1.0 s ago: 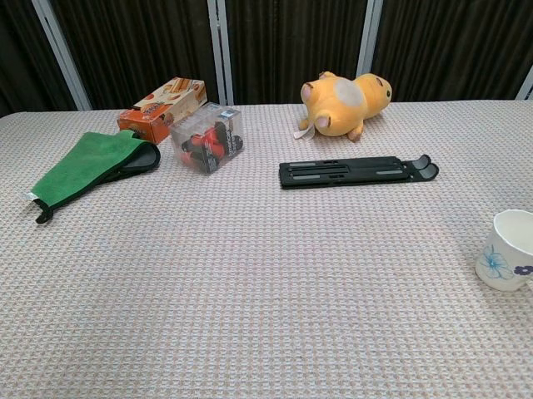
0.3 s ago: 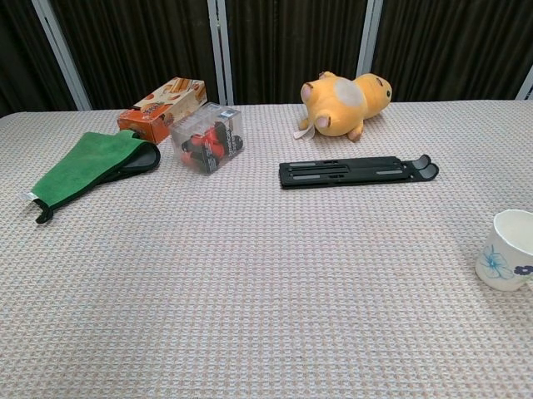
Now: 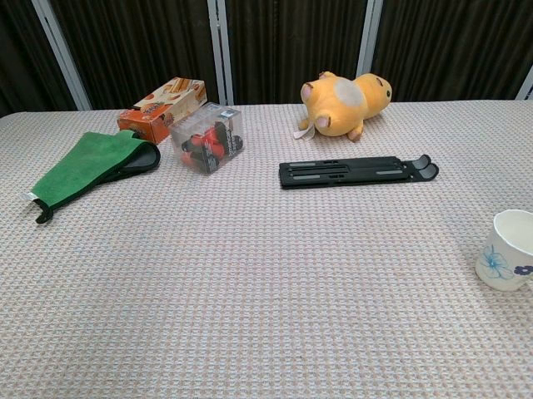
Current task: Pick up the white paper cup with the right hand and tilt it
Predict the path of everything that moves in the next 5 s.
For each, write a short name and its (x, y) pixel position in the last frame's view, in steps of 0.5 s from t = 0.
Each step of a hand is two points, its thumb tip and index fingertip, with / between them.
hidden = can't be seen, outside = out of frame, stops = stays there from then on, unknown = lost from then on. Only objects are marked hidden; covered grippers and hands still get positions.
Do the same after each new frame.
white floral paper cup: (511, 250) (511, 250) (511, 250) (511, 250) (511, 247) (497, 231) (444, 228) (450, 226) (475, 229) (485, 231) (483, 229)
five-fingered robot hand: outside outside (531, 254)/(496, 177) (529, 277)/(486, 206) (518, 265)/(492, 214) (497, 246)/(481, 205) (442, 238)/(431, 200) (445, 236)/(439, 203) (468, 238)/(458, 195) (469, 245)/(454, 192) (459, 247)/(451, 209)

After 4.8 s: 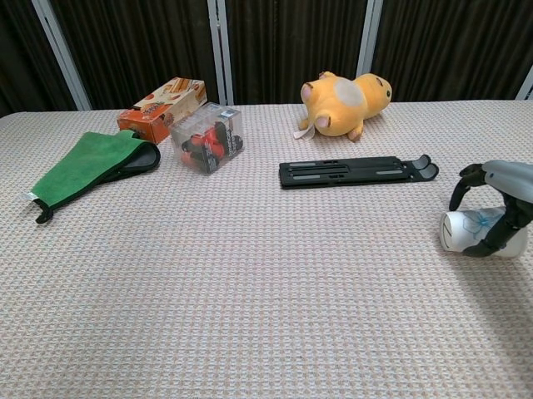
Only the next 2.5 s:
white floral paper cup: (485, 232) (481, 224) (445, 207) (425, 206) (435, 219) (446, 219)
five-fingered robot hand: (462, 253)/(451, 210) (453, 239)/(451, 208) (417, 211)/(423, 184) (399, 202)/(411, 177) (414, 215)/(428, 185) (429, 219)/(444, 180)

